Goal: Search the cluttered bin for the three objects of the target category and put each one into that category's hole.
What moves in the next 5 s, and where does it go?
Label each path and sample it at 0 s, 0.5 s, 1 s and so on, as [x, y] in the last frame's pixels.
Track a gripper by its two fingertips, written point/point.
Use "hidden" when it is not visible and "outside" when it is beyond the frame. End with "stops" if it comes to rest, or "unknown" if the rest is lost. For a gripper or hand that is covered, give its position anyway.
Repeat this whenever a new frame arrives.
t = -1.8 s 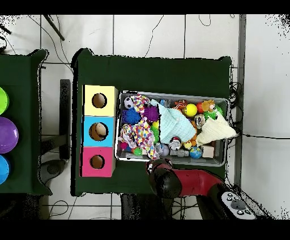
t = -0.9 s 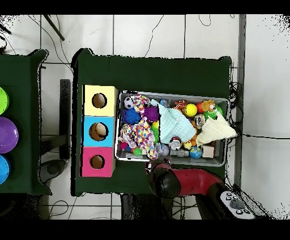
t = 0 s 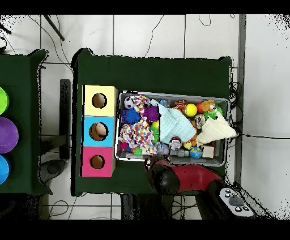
gripper: [156, 155]/[156, 155] [154, 155]/[156, 154] [150, 155]/[159, 153] [150, 155]/[159, 152] [153, 153]/[162, 151] [155, 147]/[164, 145] [153, 145]/[162, 143] [146, 145]/[154, 143] [148, 147]/[156, 145] [152, 145]/[161, 143] [158, 145]/[167, 143]

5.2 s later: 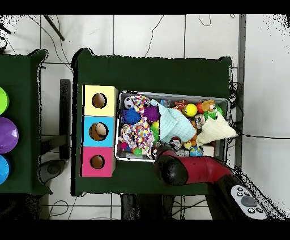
gripper: [158, 145]/[167, 144] [159, 147]/[168, 145] [160, 145]/[169, 143] [155, 145]/[164, 143] [154, 146]/[162, 144] [157, 145]/[159, 144] [158, 144]/[158, 144] [157, 146]/[157, 146] [153, 143]/[153, 143] [151, 133]/[152, 133] [148, 134]/[156, 131]

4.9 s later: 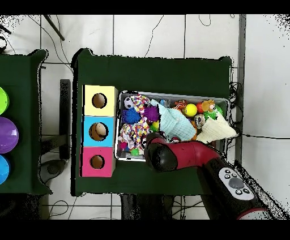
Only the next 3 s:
gripper: [148, 134]/[156, 131] [149, 138]/[157, 136] [145, 151]/[154, 148] [143, 154]/[152, 151] [142, 154]/[150, 152] [143, 154]/[151, 152] [150, 152]/[150, 152]

